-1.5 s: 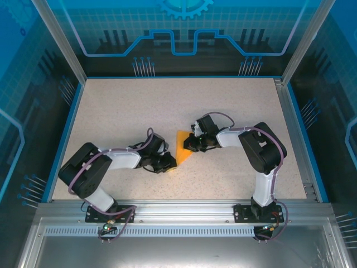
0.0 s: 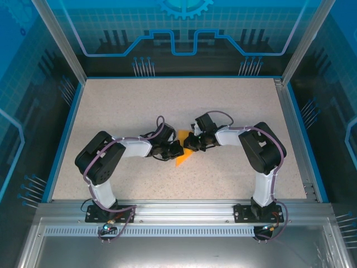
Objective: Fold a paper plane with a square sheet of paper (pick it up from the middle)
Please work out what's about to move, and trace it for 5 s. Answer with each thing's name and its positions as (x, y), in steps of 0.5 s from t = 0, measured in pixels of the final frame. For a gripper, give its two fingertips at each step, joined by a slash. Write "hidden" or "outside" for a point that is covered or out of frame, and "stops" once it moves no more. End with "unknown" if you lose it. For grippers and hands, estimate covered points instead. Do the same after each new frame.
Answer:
robot's left gripper: (182, 155)/(182, 155) (182, 155)/(182, 155) (182, 155)/(182, 155) (182, 155)/(182, 155) (182, 155)/(182, 155) (181, 156)/(182, 155) (176, 164)/(178, 164) (165, 160)/(169, 159) (172, 146)/(178, 145) stops
robot's right gripper: (184, 147)/(185, 148) (185, 143)/(185, 143) (187, 141)/(187, 141) (197, 128)/(197, 128) (187, 133)/(187, 134) (185, 144)/(185, 144) (184, 144)/(185, 144) (185, 140)/(188, 141) (196, 144)/(200, 146) (194, 147)/(198, 149) (190, 144)/(194, 147)

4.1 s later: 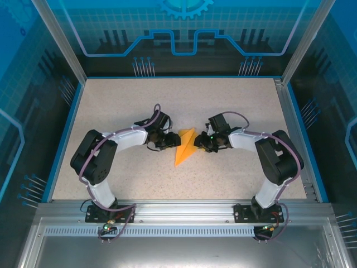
folded orange paper: (186, 145) (186, 145) (185, 144) (185, 144) (186, 141) (189, 136) (198, 134) (204, 134) (197, 138) (189, 143) (183, 147)
robot's left gripper: (172, 146)/(179, 145) (173, 147)/(179, 146) (173, 148)/(178, 147) (174, 148)/(177, 147) (172, 148)/(176, 147) (160, 140)/(166, 139) (147, 144)/(155, 141) (142, 145)/(151, 140) stops
robot's right gripper: (195, 145)/(199, 147) (194, 148)/(198, 150) (189, 144)/(193, 147) (185, 142)/(189, 145) (183, 141)/(185, 142) (189, 130)/(190, 130) (206, 126)/(206, 126) (204, 130)/(205, 130) (200, 135)/(201, 134) (183, 147)/(187, 145) (172, 141)/(181, 140)

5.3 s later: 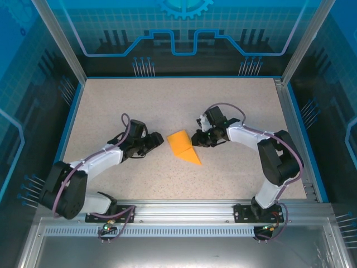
robot's left gripper: (151, 147)/(161, 141) (163, 146)/(172, 140) (166, 147)/(176, 141) (170, 149)/(179, 142) (178, 144)/(182, 142) (178, 139)/(178, 139) stops
robot's right gripper: (192, 144)/(194, 144) (188, 149)/(189, 149) (194, 150)/(195, 150) (194, 150)/(195, 150) (194, 149)/(195, 150) (194, 142)/(198, 143) (184, 157)/(193, 153) (185, 157)/(190, 153) (187, 157)/(191, 153) stops

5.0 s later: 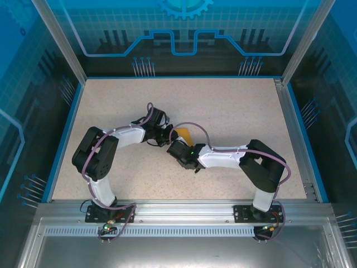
robot's left gripper: (178, 139)/(178, 139) (177, 140)/(178, 139) (171, 139)/(178, 135) (169, 138)/(176, 133) (169, 141)/(179, 134) (174, 138)/(176, 137) (174, 137)/(174, 137) (174, 137)/(174, 137) (174, 137)/(174, 137) (170, 139)/(176, 135) (160, 137)/(169, 131)
robot's right gripper: (188, 156)/(191, 154) (189, 155)/(190, 154) (187, 155)/(188, 154) (188, 154)/(188, 154) (185, 154)/(186, 153) (184, 155)/(186, 154) (183, 155)/(187, 152) (182, 157)/(186, 153) (184, 154)/(186, 153) (183, 155)/(183, 155) (182, 156)/(182, 156)

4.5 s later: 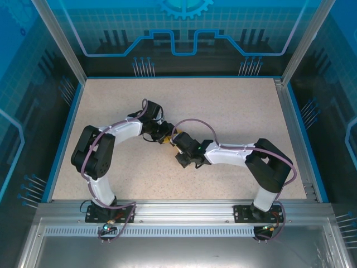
robot's left gripper: (170, 139)/(176, 135) (160, 137)/(169, 131) (159, 142)/(167, 136) (159, 144)/(167, 139) (167, 145)/(173, 141) (177, 142)/(182, 139) (178, 144)/(183, 140) (179, 142)/(184, 138) (177, 142)/(183, 137) (175, 142)/(181, 137) (174, 144)/(180, 140)

